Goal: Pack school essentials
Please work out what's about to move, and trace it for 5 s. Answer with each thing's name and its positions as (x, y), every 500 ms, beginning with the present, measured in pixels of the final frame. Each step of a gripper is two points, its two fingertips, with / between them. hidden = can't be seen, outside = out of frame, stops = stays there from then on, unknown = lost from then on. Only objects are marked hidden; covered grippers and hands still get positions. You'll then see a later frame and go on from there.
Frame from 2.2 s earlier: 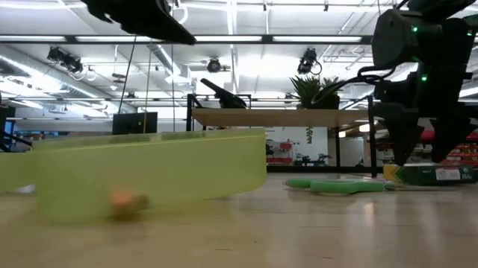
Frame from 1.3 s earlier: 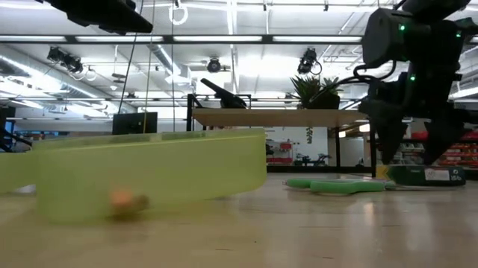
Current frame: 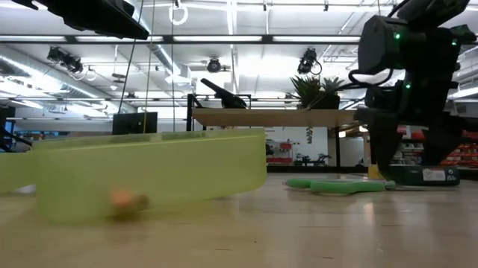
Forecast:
green and yellow crayon box: (415, 175) (409, 175) (409, 175) (392, 161) (361, 134) (288, 95) (239, 94) (204, 110) (168, 125) (161, 131) hidden
robot's left gripper: (147, 35)/(143, 33) (147, 36)/(142, 34) (147, 36)/(142, 34) (150, 37)/(147, 36) (154, 51)/(150, 50) (148, 45)/(146, 42) (142, 49)/(142, 47) (142, 50)/(142, 46) (142, 50)/(142, 44) (139, 47)/(137, 40) (138, 51)/(136, 44)
robot's right gripper: (382, 173)/(424, 175) (379, 178)/(415, 176) (381, 179)/(412, 176) (392, 179)/(408, 176) (360, 146)/(368, 151) (286, 89)/(288, 98) (211, 78)/(230, 95) (144, 72)/(188, 97) (117, 98)/(171, 122) (133, 121)/(181, 135) (131, 119)/(188, 136)

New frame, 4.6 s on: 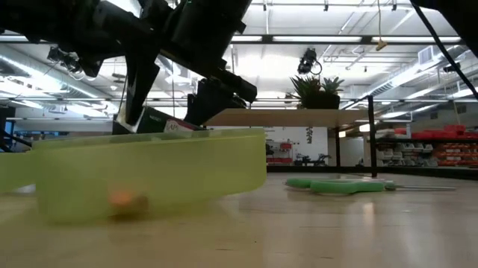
green-handled scissors: (358, 186) (358, 186) (358, 186) (358, 186) (358, 186) (358, 186) (359, 186) (364, 188) (345, 168) (268, 112) (182, 73)
robot's left gripper: (139, 49)/(137, 41) (138, 51)/(136, 44) (138, 53)/(136, 46) (141, 39)/(139, 34) (141, 40)/(139, 37) (141, 39)/(139, 36) (141, 40)/(139, 37) (141, 40)/(139, 38) (141, 40)/(139, 38) (137, 49)/(137, 48) (137, 49)/(136, 47)
robot's right gripper: (132, 121)/(182, 135) (132, 117)/(189, 134) (180, 67)/(219, 79) (230, 134)/(243, 124) (288, 163)/(277, 156) (317, 164)/(290, 160) (343, 196)/(316, 188) (334, 196)/(320, 193) (319, 182)/(308, 180) (240, 96)/(240, 101) (147, 48)/(160, 61)

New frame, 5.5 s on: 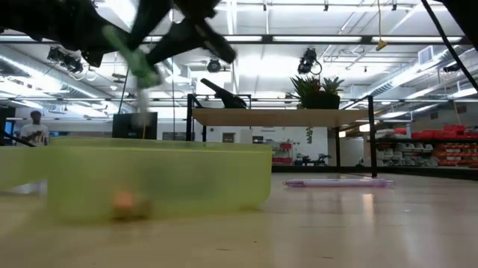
translucent green pencil case: (146, 179) (146, 179) (146, 179) (151, 179) (159, 180) stops
green-handled scissors: (137, 71) (141, 94) (162, 107) hidden hidden hidden hidden hidden hidden hidden hidden
robot's right gripper: (128, 55)/(143, 66) (128, 74)/(143, 84) (145, 88)/(159, 96) (155, 101)/(168, 109) (140, 111)/(161, 123) (152, 91)/(175, 107) (232, 119)/(245, 122) (290, 124)/(294, 123) (324, 136)/(327, 138) (385, 171)/(380, 172) (376, 183)/(369, 181)

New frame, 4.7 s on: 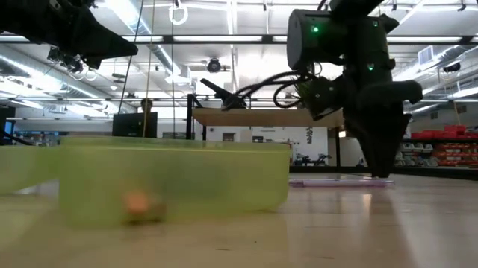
light purple pen: (339, 182) (339, 182) (342, 182) (305, 137) (268, 92) (233, 54) (201, 47) (134, 36) (129, 51) (141, 73) (152, 95)
robot's right gripper: (383, 178)/(377, 177) (388, 196)/(381, 194) (384, 194)/(382, 194) (338, 146)/(337, 148) (296, 90)/(299, 95) (249, 47)/(255, 56) (205, 39)/(215, 51) outside/(119, 7) (155, 39)/(169, 52) (155, 54)/(170, 67) (166, 76)/(180, 86)

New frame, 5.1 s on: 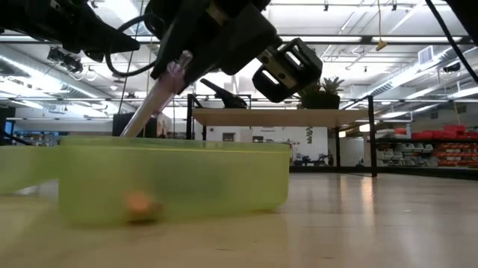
light purple pen: (155, 100) (165, 106) (182, 112) (165, 121) hidden hidden hidden hidden hidden hidden hidden
robot's left gripper: (139, 45)/(138, 44) (139, 46)/(138, 45) (139, 46)/(138, 45) (139, 46)/(138, 45) (139, 46)/(138, 45) (138, 48)/(137, 47) (130, 43)/(129, 42) (120, 50)/(119, 49) (123, 54)/(122, 53) stops
robot's right gripper: (166, 73)/(180, 84) (172, 79)/(185, 89) (190, 94)/(204, 104) (167, 105)/(180, 114) (149, 103)/(168, 117) (158, 96)/(184, 116) (249, 65)/(261, 76) (241, 93)/(251, 98) (248, 154)/(251, 154) (248, 154)/(247, 155) (254, 156)/(253, 157)

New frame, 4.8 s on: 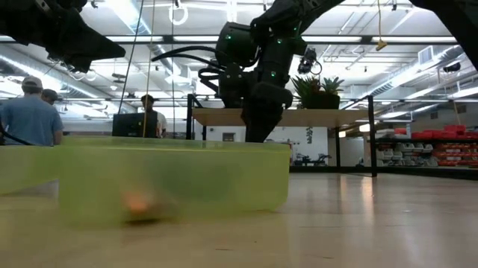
small flat red case: hidden hidden hidden hidden hidden hidden hidden hidden hidden (209, 70) (167, 76)
robot's right gripper: (248, 154)/(247, 155) (266, 158)/(265, 159) (262, 157)/(260, 158) (249, 160)/(247, 160) (241, 158)/(238, 159) (219, 160)/(216, 160) (227, 181)/(225, 179) (229, 183)/(228, 182) (235, 143)/(234, 144) (221, 62)/(219, 66) (179, 82)/(176, 89)

